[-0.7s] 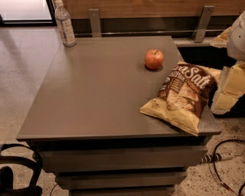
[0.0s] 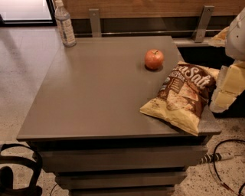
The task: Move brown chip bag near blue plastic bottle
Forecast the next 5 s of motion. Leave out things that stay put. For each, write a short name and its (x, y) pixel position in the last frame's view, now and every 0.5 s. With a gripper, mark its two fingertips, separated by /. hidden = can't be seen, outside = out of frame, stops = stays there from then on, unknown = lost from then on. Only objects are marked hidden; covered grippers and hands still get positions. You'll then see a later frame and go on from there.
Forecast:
brown chip bag: (184, 96) (184, 96) (184, 96) (184, 96) (183, 96) (182, 95) (180, 95) (178, 93) (177, 93) (177, 91) (181, 78)
robot gripper: (209, 43)/(213, 109) (197, 51)/(205, 109) (189, 59)/(203, 111) (185, 61)/(203, 111) (177, 61)/(198, 110) (168, 63)/(191, 111) (165, 70)/(188, 113) (167, 77)/(185, 111) (170, 82)/(184, 110) (173, 84)/(184, 107) (177, 71)/(187, 93)

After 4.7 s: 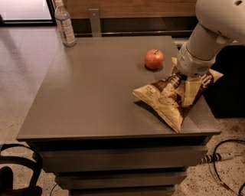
brown chip bag: (178, 90) (182, 72) (187, 55) (188, 36) (177, 24) (162, 17) (154, 14) (145, 15) (129, 22) (114, 29) (104, 31)
robot gripper: (174, 82)/(185, 105) (179, 66)/(189, 87) (184, 49)/(193, 70) (185, 32)/(194, 52) (175, 22)/(181, 40) (161, 17)/(167, 33) (153, 15)/(158, 30) (143, 16)/(148, 30) (128, 22)/(133, 36) (113, 28)/(118, 41) (104, 29)/(109, 42)

